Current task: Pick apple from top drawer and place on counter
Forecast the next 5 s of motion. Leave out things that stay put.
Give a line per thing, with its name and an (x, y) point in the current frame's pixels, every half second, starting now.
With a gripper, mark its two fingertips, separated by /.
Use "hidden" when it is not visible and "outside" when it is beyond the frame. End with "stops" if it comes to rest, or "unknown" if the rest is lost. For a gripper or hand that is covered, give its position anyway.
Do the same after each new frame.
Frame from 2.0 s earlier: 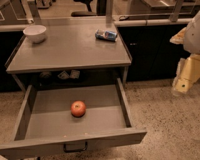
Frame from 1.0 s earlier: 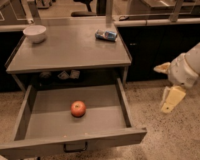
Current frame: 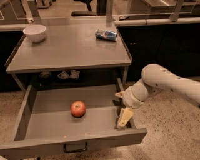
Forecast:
robot gripper: (115, 94)/(119, 127) (116, 94)/(120, 128) (107, 90)/(113, 124) (97, 88)/(105, 123) (94, 93)/(101, 129) (88, 95)/(92, 133) (73, 93)/(77, 136) (69, 92)/(73, 134) (64, 92)/(68, 132) (65, 90)/(68, 129) (79, 88)/(80, 125)

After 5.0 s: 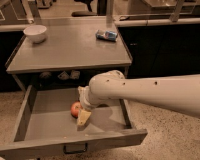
red apple: (78, 109) (78, 109) (73, 108) (67, 108) (62, 112) (59, 111) (58, 105) (62, 101) (62, 99) (63, 97) (63, 96)
robot gripper: (79, 88)/(80, 125) (75, 90)/(76, 127) (73, 94)/(73, 129) (72, 99)/(71, 129) (69, 106)/(69, 123) (68, 112)/(69, 117) (68, 112)/(69, 116) (69, 111)/(69, 118) (70, 105)/(70, 124) (72, 99)/(71, 130) (72, 97)/(71, 132)

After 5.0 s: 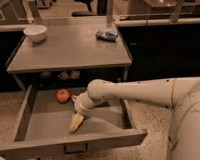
robot gripper: (72, 97)/(71, 132) (72, 92)/(68, 128) (73, 91)/(67, 127) (75, 93)/(66, 126) (76, 94)/(65, 125) (73, 93)/(62, 125) (72, 92)/(61, 124) (71, 89)/(58, 121) (69, 85)/(55, 118) (69, 84)/(52, 115) (68, 83)/(51, 114)

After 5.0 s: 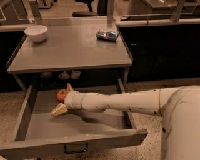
red apple: (63, 96) (62, 96) (59, 97) (58, 97) (59, 96) (71, 84) (73, 82) (71, 81) (72, 82) (77, 71) (80, 62)
robot gripper: (68, 83)/(51, 114) (66, 83)/(48, 112) (63, 86)/(49, 108) (60, 88)/(50, 104) (61, 88)/(52, 103) (73, 75)/(64, 92) (75, 72)/(66, 91) (73, 72)/(65, 90) (74, 72)/(64, 92) (79, 62)/(70, 81) (81, 54)/(72, 72)

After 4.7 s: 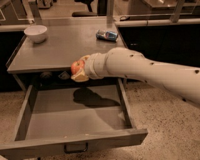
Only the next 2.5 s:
red apple: (79, 68) (80, 60) (80, 55) stops
robot gripper: (81, 59)/(71, 78) (82, 51)/(72, 69) (82, 47)/(73, 64) (83, 45)/(73, 62) stops

